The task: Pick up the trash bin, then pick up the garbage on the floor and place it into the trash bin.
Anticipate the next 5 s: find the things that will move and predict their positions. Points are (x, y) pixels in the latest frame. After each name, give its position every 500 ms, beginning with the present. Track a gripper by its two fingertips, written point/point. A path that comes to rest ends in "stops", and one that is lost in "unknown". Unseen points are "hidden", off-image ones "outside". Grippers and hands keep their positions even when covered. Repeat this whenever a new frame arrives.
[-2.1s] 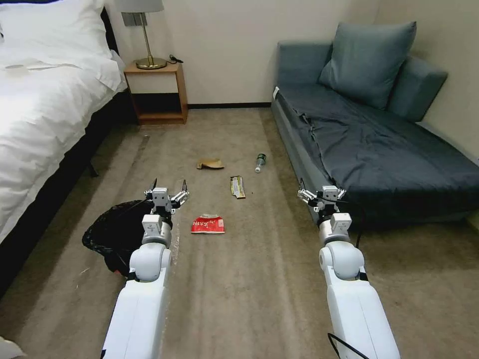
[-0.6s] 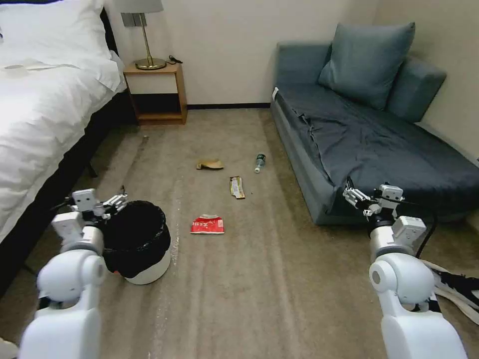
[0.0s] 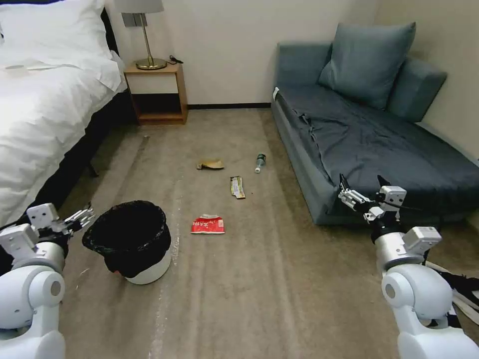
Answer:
white trash bin with black liner: (130, 242) (130, 242) (130, 242) (130, 242) (131, 242) (132, 242) (130, 243) (118, 242) (94, 224) stops
left gripper: (56, 210)/(91, 203) (43, 228)/(73, 218) (64, 233)/(89, 223) (85, 237)/(109, 229) (91, 241)/(111, 237) (97, 241)/(106, 241) (96, 243)/(100, 243) (84, 236)/(87, 237) (59, 222)/(62, 224) stops
right gripper: (341, 174)/(378, 175) (330, 175)/(367, 174) (326, 178)/(364, 176) (318, 180)/(355, 176) (315, 180)/(353, 175) (314, 180)/(350, 175) (316, 177)/(353, 173) (322, 172)/(359, 171) (316, 174)/(353, 174) (312, 178)/(348, 177) (312, 181)/(347, 179)

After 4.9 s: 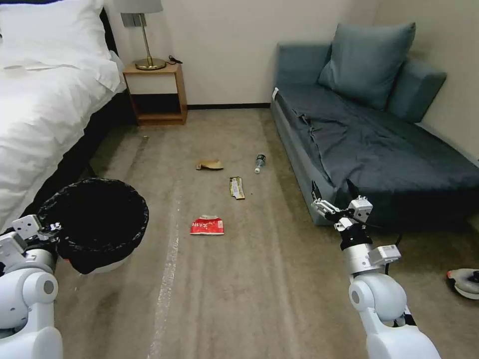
white trash bin with black liner: (95, 225) (95, 225) (98, 225) (101, 225) (104, 227) (106, 228) (106, 229) (106, 226) (117, 225) (123, 230) (127, 230)
red wrapper: (207, 226) (207, 238) (205, 251) (204, 266) (201, 287) (198, 308) (196, 323) stops
yellow and silver wrapper: (237, 188) (238, 196) (238, 205) (238, 215) (238, 228) (238, 242) (238, 251) stops
plastic bottle with green label: (260, 163) (262, 170) (263, 176) (264, 184) (265, 194) (266, 204) (267, 211) stops
left gripper: (59, 223)/(63, 224) (59, 223)/(63, 224) (62, 223)/(66, 224) (66, 223)/(69, 225) (69, 225)/(73, 226) (72, 226)/(76, 227) (73, 227)/(76, 228) (72, 223)/(76, 225) (84, 221)/(88, 223) (91, 225)/(95, 227) (95, 224)/(99, 226)
right gripper: (312, 180)/(347, 179) (312, 182)/(347, 179) (313, 183)/(348, 181) (313, 184)/(348, 182) (312, 184)/(347, 182) (311, 185)/(345, 182) (303, 182)/(337, 178) (255, 210)/(282, 195) (216, 278)/(229, 252) (192, 321)/(198, 288) (191, 328)/(196, 295)

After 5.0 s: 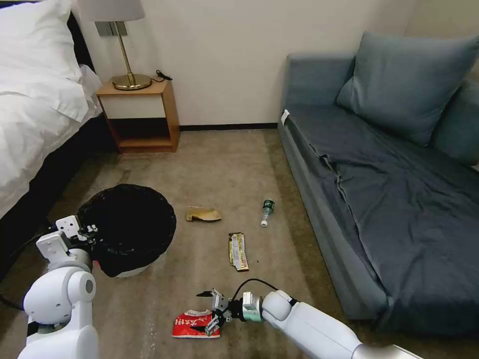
red wrapper: (196, 325) (196, 325) (196, 317) (197, 309) (207, 258) (190, 198) (153, 187) (135, 209) (138, 223) (133, 232) (127, 241)
right gripper: (191, 328)/(196, 295) (200, 332)/(203, 301) (203, 318)/(205, 299) (205, 303)/(207, 296) (220, 254)/(222, 251) (202, 195)/(204, 193) (165, 183)/(167, 181) (146, 204)/(149, 200) (158, 215)/(166, 208) (180, 218)/(192, 212) (202, 222)/(218, 215)

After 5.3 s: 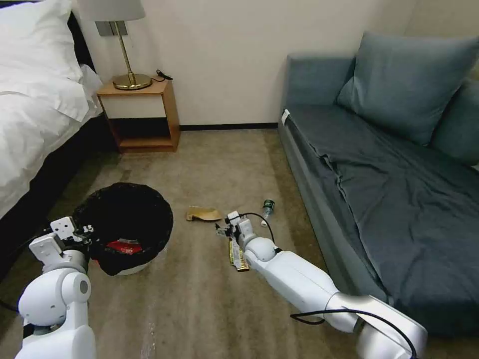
white trash bin with black liner: (123, 228) (125, 230) (126, 231) (128, 233) (127, 231) (126, 230) (126, 231) (129, 231) (136, 229) (138, 227) (138, 224)
red wrapper: (124, 246) (125, 248) (126, 250) (127, 251) (126, 250) (125, 249) (125, 249) (129, 249) (134, 247) (137, 245) (138, 242)
yellow and silver wrapper: (238, 252) (238, 252) (238, 252) (238, 252) (235, 252) (233, 253) (233, 250) (240, 218) (220, 168) (178, 169) (148, 183)
left gripper: (91, 225)/(95, 227) (93, 226)/(97, 228) (95, 227)/(99, 229) (97, 228)/(101, 230) (97, 227)/(101, 228) (96, 226)/(99, 227) (96, 226)/(100, 228) (99, 227)/(103, 228) (106, 224)/(109, 225) (108, 222)/(112, 223) (109, 220)/(113, 221)
right gripper: (216, 224)/(234, 217) (218, 233)/(237, 225) (221, 243)/(241, 234) (223, 252)/(244, 242) (224, 257)/(242, 248) (229, 257)/(239, 252) (232, 253)/(237, 250) (239, 224)/(243, 221) (219, 176)/(223, 175) (179, 178)/(182, 176) (150, 193)/(153, 191)

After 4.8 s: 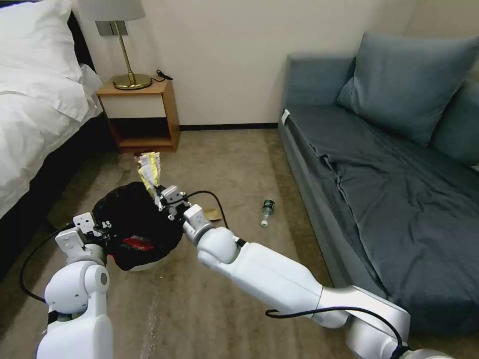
yellow and silver wrapper: (150, 177) (150, 197) (149, 212) (145, 224) (141, 237) (140, 241) stops
plastic bottle with green label: (267, 212) (267, 212) (267, 212) (267, 212) (267, 212) (267, 212) (267, 212) (267, 215) (268, 221) (269, 228) (269, 236)
right gripper: (153, 187)/(156, 185) (151, 205)/(157, 201) (153, 219)/(168, 207) (186, 212)/(209, 200) (239, 195)/(267, 190) (255, 196)/(283, 193) (254, 201)/(282, 197) (253, 205)/(280, 200) stops

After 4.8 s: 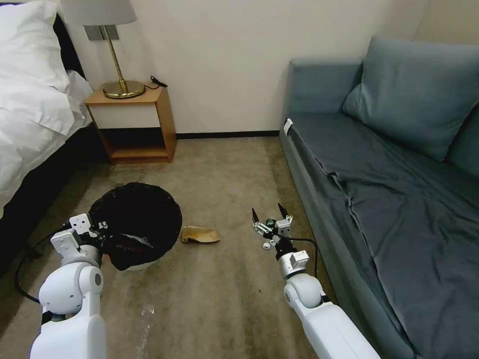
white trash bin with black liner: (136, 226) (137, 226) (136, 226) (134, 227) (129, 231) (125, 235) (124, 236) (123, 236) (124, 235) (129, 234) (135, 234)
red wrapper: (132, 245) (133, 245) (132, 245) (130, 245) (126, 249) (121, 253) (120, 255) (119, 255) (120, 253) (125, 252) (132, 253)
yellow and silver wrapper: (136, 239) (137, 239) (136, 239) (135, 241) (131, 245) (127, 248) (126, 250) (125, 250) (126, 248) (131, 248) (136, 248)
plastic bottle with green label: (269, 232) (270, 243) (273, 256) (274, 267) (274, 267) (274, 267) (274, 267) (274, 267) (276, 260) (252, 225) (187, 176)
left gripper: (106, 221)/(109, 223) (106, 221)/(110, 223) (105, 222)/(109, 223) (103, 223)/(107, 224) (99, 227)/(103, 229) (94, 232)/(98, 233) (93, 233)/(97, 235) (92, 233)/(96, 235) (93, 232)/(97, 233) (99, 231)/(102, 233) (106, 231)/(110, 232)
right gripper: (252, 208)/(278, 203) (255, 209)/(280, 204) (256, 210)/(281, 206) (256, 214)/(282, 208) (259, 232)/(282, 226) (261, 251)/(283, 243) (263, 262)/(283, 255) (266, 270)/(283, 266) (270, 264)/(283, 261) (247, 229)/(259, 227) (182, 182)/(194, 178)

